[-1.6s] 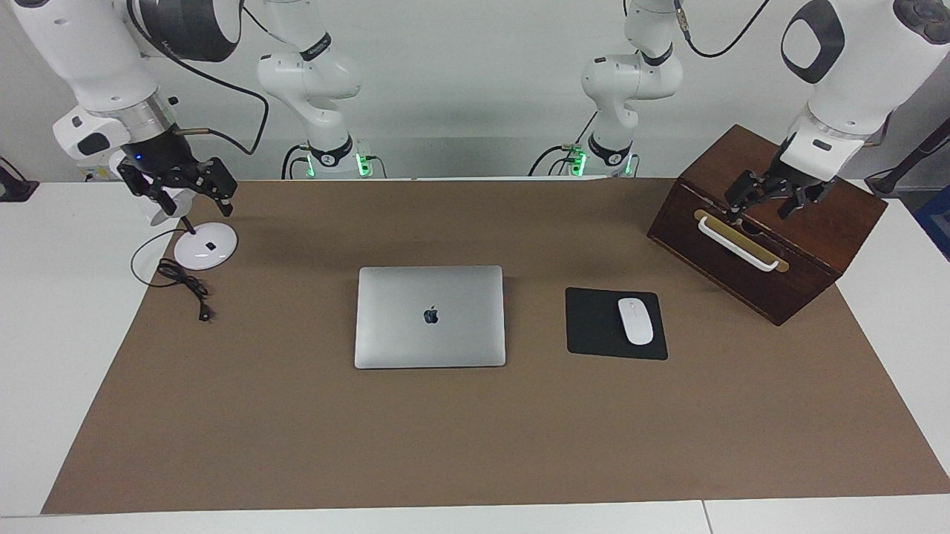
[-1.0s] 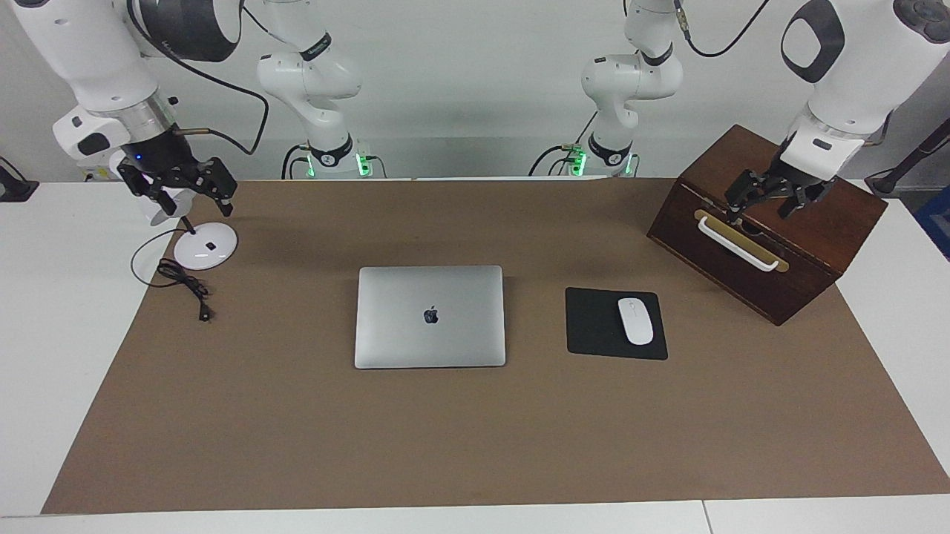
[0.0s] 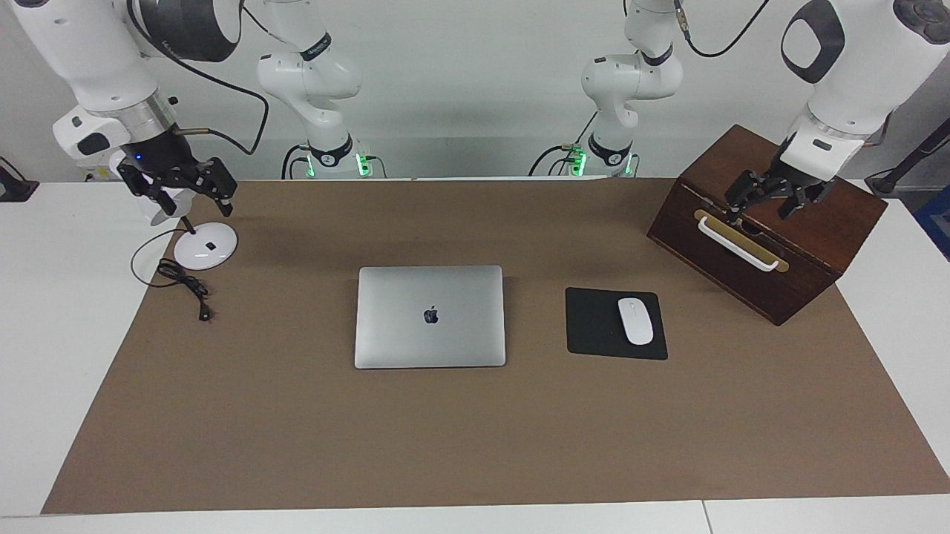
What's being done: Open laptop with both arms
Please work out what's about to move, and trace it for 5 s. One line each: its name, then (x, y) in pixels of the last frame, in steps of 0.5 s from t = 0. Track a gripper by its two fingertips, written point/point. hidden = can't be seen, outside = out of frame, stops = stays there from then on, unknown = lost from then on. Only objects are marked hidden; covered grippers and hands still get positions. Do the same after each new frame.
robot's left gripper: (734, 218)/(781, 215) (738, 219)/(778, 216) (762, 224)/(763, 224) (778, 243)/(779, 243) (749, 262)/(750, 262) (696, 265)/(696, 265) (640, 262)/(640, 262) (599, 260)/(600, 261) (555, 262)/(555, 262) (527, 265)/(528, 265) (505, 260)/(506, 260)
robot's right gripper: (174, 211)/(226, 213) (174, 212)/(226, 213) (184, 232)/(235, 233) (216, 243)/(261, 243) (274, 245)/(313, 245) (343, 248)/(369, 246) (392, 242)/(411, 239) (418, 241)/(434, 241) (419, 244)/(436, 245) (418, 249)/(436, 252) (420, 254)/(440, 256)

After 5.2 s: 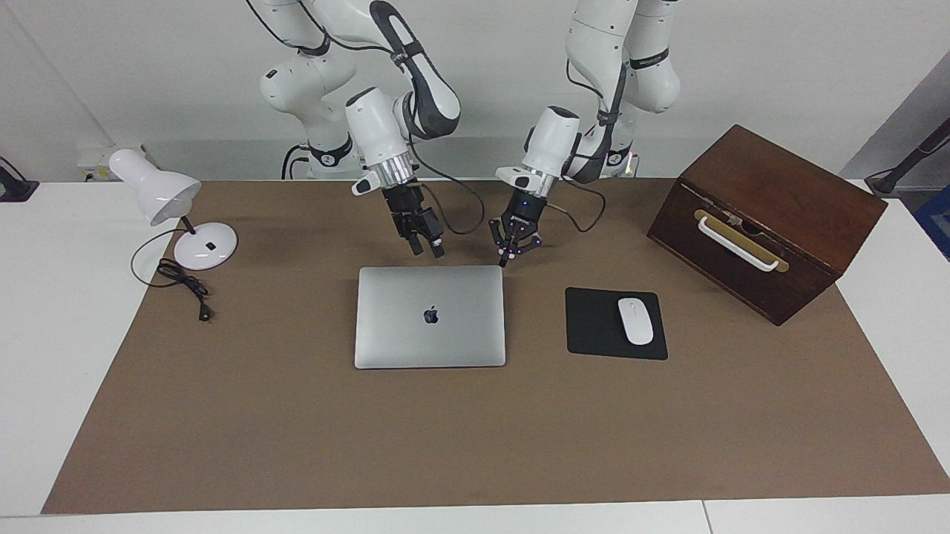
robot's left gripper: (502, 267)/(502, 267) (492, 282)/(492, 282) stops
robot's right gripper: (420, 254)/(439, 257) (419, 260)/(439, 262) (417, 266)/(437, 269) (418, 270)/(438, 274) (429, 264)/(449, 268) (427, 267)/(446, 270) (424, 275)/(444, 278) (428, 282)/(451, 284) stops

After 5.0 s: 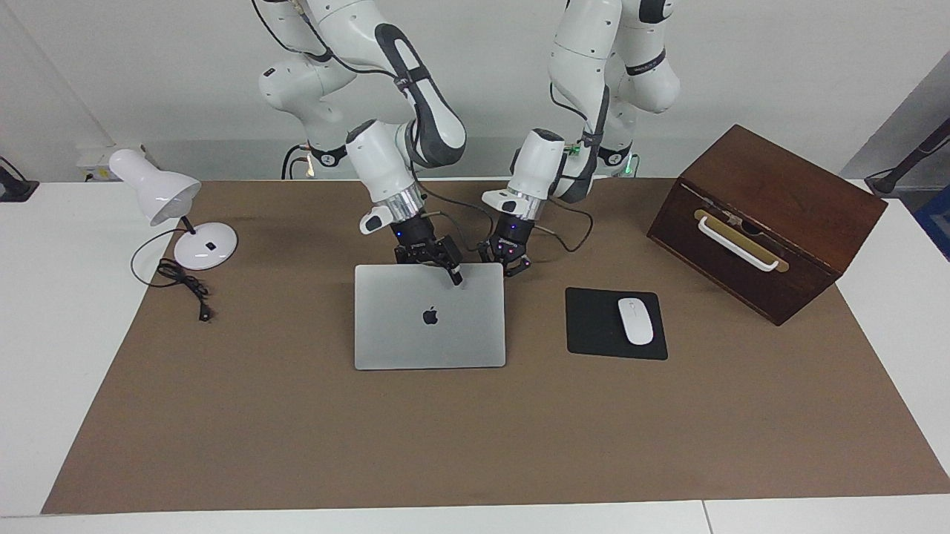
robot's right gripper: (428, 286)/(457, 284) (427, 286)/(456, 283) (404, 285)/(436, 283) (392, 286)/(428, 284) (387, 285)/(424, 283) (375, 288)/(415, 286) (364, 292)/(407, 290) (354, 294)/(398, 293) (347, 299)/(393, 298) (340, 307)/(387, 306) (338, 312)/(385, 310)

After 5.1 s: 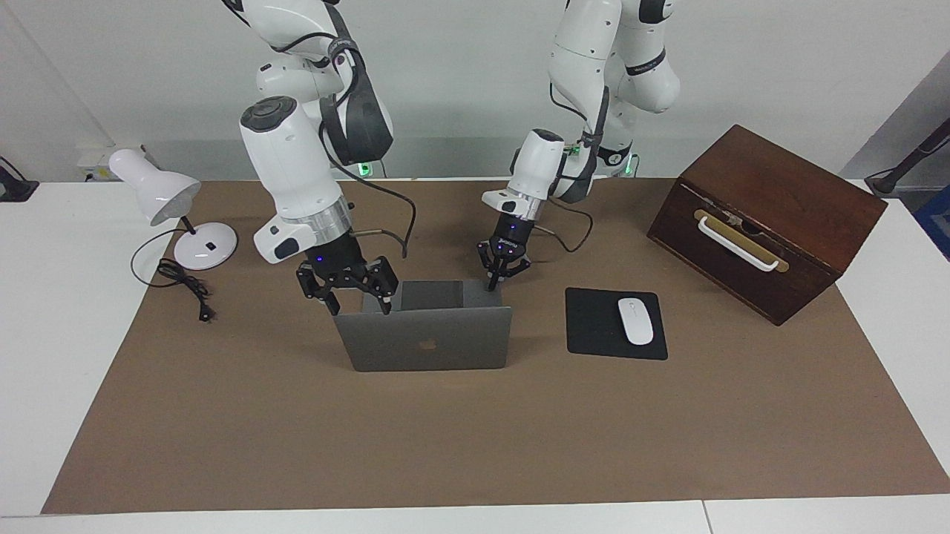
robot's left gripper: (491, 290)/(491, 290) (491, 290)/(491, 290) (491, 290)/(491, 290) (498, 298)/(498, 298) (501, 301)/(501, 301) (519, 294)/(519, 294) (556, 289)/(557, 289) (620, 271)/(620, 271) (678, 236)/(678, 236) (742, 204)/(742, 204) (754, 200)/(765, 202)
robot's right gripper: (337, 312)/(385, 311) (334, 315)/(382, 314) (334, 305)/(381, 304) (275, 267)/(326, 263) (181, 233)/(237, 229) (158, 220)/(213, 218) (157, 215)/(211, 214) (160, 215)/(214, 214) (164, 215)/(217, 214) (167, 212)/(220, 211) (171, 206)/(223, 205)

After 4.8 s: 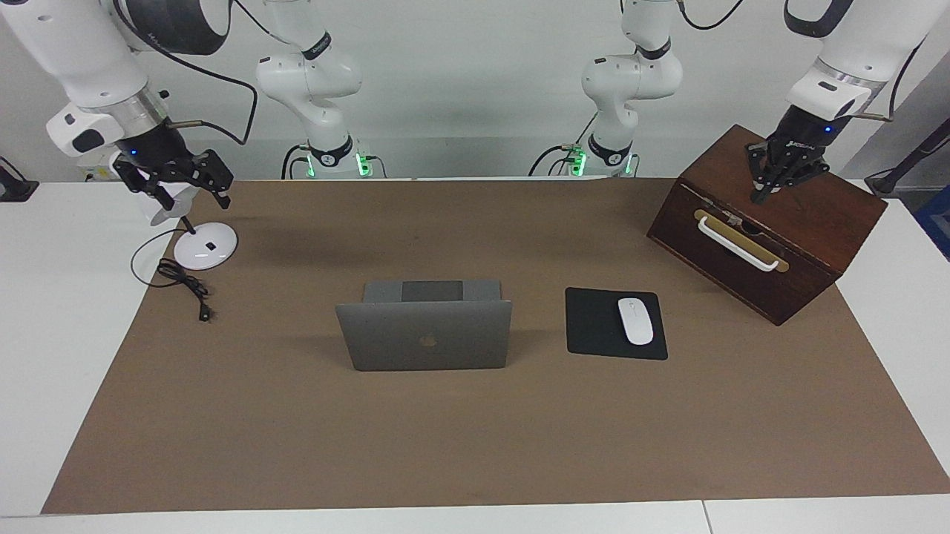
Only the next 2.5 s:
robot's left gripper: (757, 200)/(758, 200) (760, 196)/(796, 199) (764, 210)/(812, 212) (746, 226)/(792, 223) stops

